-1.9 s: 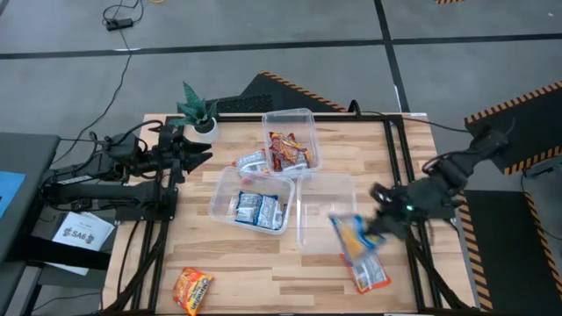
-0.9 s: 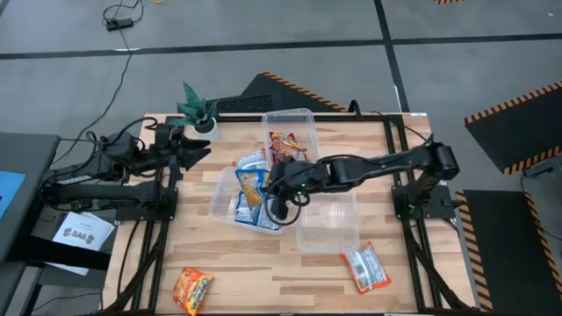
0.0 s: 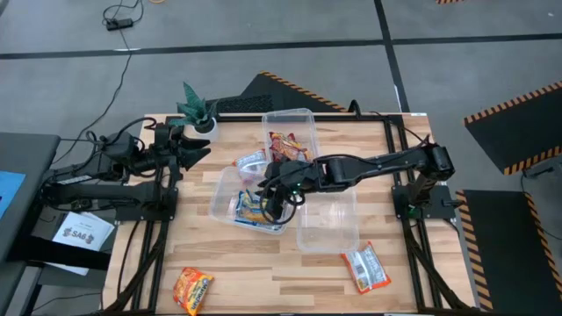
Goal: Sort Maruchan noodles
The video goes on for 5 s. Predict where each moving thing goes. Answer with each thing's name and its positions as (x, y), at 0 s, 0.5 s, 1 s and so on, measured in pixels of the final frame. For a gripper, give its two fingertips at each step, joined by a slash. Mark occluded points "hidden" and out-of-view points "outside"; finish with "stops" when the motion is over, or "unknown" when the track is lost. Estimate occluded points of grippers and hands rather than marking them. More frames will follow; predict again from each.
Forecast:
orange and yellow noodle packet: (192, 290) (192, 290) (192, 290) (192, 290) (192, 290) (192, 290) (192, 288) (192, 284) (203, 262) (268, 226) (313, 205)
robot's left gripper: (210, 141)/(211, 149) (210, 141)/(211, 149) (211, 146)/(211, 156) (213, 152)/(212, 160) (203, 239)/(202, 247) (189, 281)/(184, 294) (194, 273)/(190, 286) (193, 271)/(193, 271) (194, 258)/(194, 258) (262, 209)/(262, 209) (319, 198)/(319, 198)
robot's right gripper: (256, 194)/(259, 186) (302, 186)/(307, 171) (325, 185)/(330, 173) (322, 178)/(326, 167) (322, 179)/(326, 168) (322, 177)/(328, 166) (322, 177)/(328, 167) (322, 177)/(328, 167) (322, 177)/(328, 167) (331, 159)/(332, 148) (349, 143)/(347, 130)

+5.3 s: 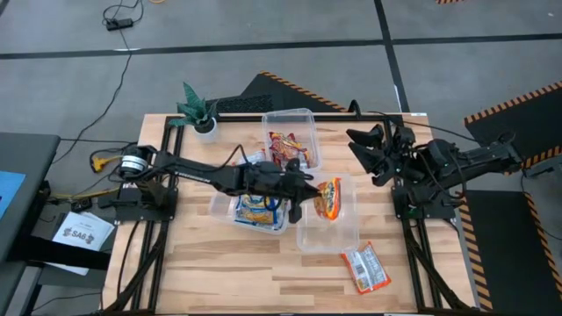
orange and yellow noodle packet: (327, 198) (327, 199) (327, 199) (319, 207) stops
robot's left gripper: (322, 193)/(322, 193) (322, 193)/(322, 193) (322, 193)/(322, 193) (322, 189)/(323, 198) (310, 170)/(312, 187) (252, 141)/(253, 159) (210, 146)/(206, 161) stops
robot's right gripper: (350, 143)/(348, 130) (348, 145)/(347, 132) (348, 145)/(347, 131) (348, 145)/(347, 131) (348, 145)/(347, 131) (348, 145)/(346, 132) (346, 147)/(345, 133) (347, 187)/(346, 178) (386, 247)/(398, 237) (370, 266)/(385, 260) (372, 268)/(377, 264)

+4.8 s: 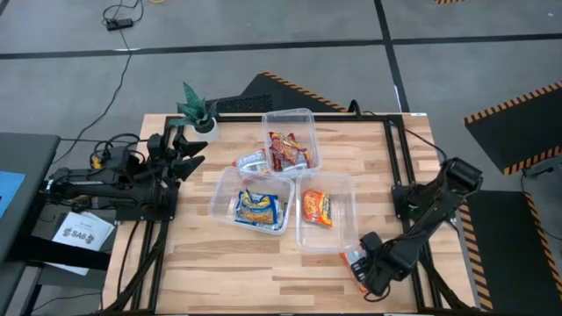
orange and white noodle packet: (364, 268) (373, 288) (342, 244) (324, 205) (322, 208) stops
orange and white noodle packet: (253, 165) (253, 165) (253, 165) (253, 165) (253, 165) (253, 165) (253, 165) (253, 165) (253, 165) (254, 164) (246, 150)
robot's left gripper: (208, 143)/(205, 157) (208, 143)/(205, 157) (207, 142)/(205, 155) (206, 140)/(203, 152) (217, 140)/(217, 156) (226, 143)/(227, 160) (240, 139)/(251, 147) (249, 147)/(258, 154) (250, 158)/(257, 165) (247, 155)/(251, 162) (250, 154)/(250, 154)
robot's right gripper: (367, 265)/(380, 258) (386, 281)/(387, 281) (341, 221)/(341, 221) (327, 201)/(330, 198) (321, 163)/(323, 154) (319, 144)/(320, 132) (318, 144)/(320, 133) (317, 147)/(319, 136) stops

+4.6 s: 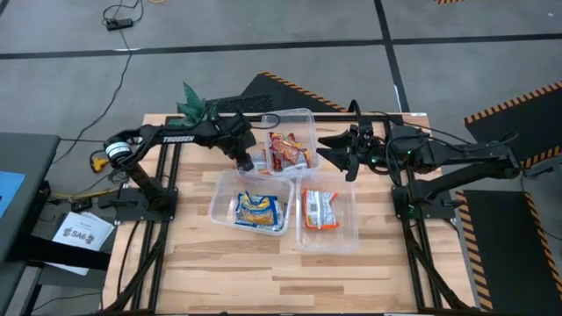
orange and white noodle packet: (254, 163) (244, 147) (237, 137) (255, 157) (294, 191) (312, 198) (316, 202) (316, 205) stops
robot's left gripper: (249, 157)/(251, 162) (248, 150)/(248, 150) (229, 129)/(229, 129) (252, 152)/(252, 152) (295, 184)/(295, 184) (314, 191)/(314, 191) (322, 188)/(322, 188) (324, 183)/(325, 193) (288, 151)/(287, 167) (235, 168)/(235, 168) (218, 182)/(218, 182)
robot's right gripper: (317, 149)/(319, 139) (317, 149)/(319, 139) (317, 149)/(319, 139) (317, 149)/(319, 139) (326, 141)/(327, 131) (331, 139)/(331, 128) (331, 138)/(332, 127) (331, 136)/(332, 125) (331, 136)/(332, 125) (330, 136)/(332, 126) (328, 141)/(330, 132)

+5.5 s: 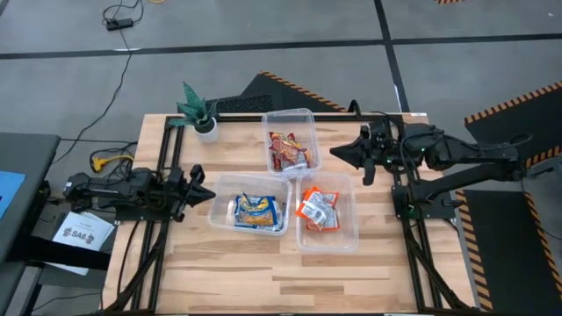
robot's left gripper: (215, 196)/(215, 196) (219, 198)/(219, 198) (220, 200)/(220, 200) (220, 200)/(220, 200) (221, 191)/(221, 191) (221, 185)/(221, 185) (221, 190)/(221, 190) stops
robot's right gripper: (331, 151)/(331, 150) (350, 165)/(350, 164) (358, 177)/(358, 176) (364, 170)/(364, 169) (367, 167)/(367, 166) (366, 168)/(366, 168) (365, 174)/(365, 173) (361, 176)/(361, 175) (352, 187)/(352, 187) (350, 191)/(350, 189) (350, 192)/(350, 189)

